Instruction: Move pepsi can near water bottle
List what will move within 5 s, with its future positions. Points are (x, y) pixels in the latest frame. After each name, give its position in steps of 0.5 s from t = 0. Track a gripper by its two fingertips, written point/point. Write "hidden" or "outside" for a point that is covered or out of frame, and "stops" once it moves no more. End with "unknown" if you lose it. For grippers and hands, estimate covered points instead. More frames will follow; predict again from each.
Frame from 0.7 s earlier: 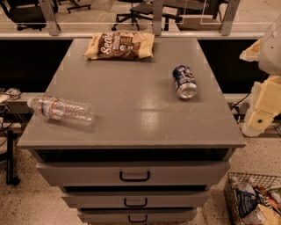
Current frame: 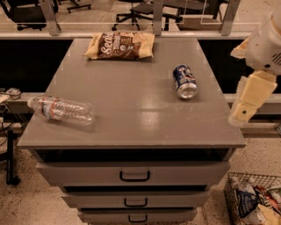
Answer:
blue pepsi can: (184, 82) (184, 82) (184, 82) (183, 82) (182, 82) (181, 81) (179, 74) (176, 67) (172, 67) (163, 66) (142, 70)
robot gripper: (235, 123)/(239, 91) (210, 110)/(216, 83) (185, 97)/(194, 75) (179, 95)/(190, 75) (173, 94)/(187, 76) (170, 91)/(184, 77) (172, 85)/(183, 72) (172, 79)/(182, 65) (169, 79)/(179, 65) (162, 79)/(171, 64) (142, 84)/(150, 68)

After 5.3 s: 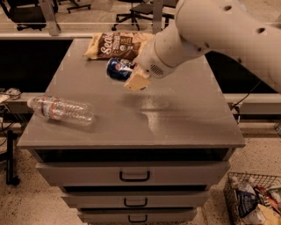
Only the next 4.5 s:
blue pepsi can: (127, 73) (121, 83) (117, 89) (114, 94) (111, 98) (109, 104) (110, 106) stops
robot gripper: (129, 88)/(135, 71) (122, 97)/(128, 80) (118, 104)/(124, 86) (116, 108)/(120, 90) (113, 112)/(117, 94) (111, 119)/(114, 97) (110, 127)/(114, 95) (112, 131)/(117, 92) (116, 129)/(122, 94) (124, 122)/(132, 91)

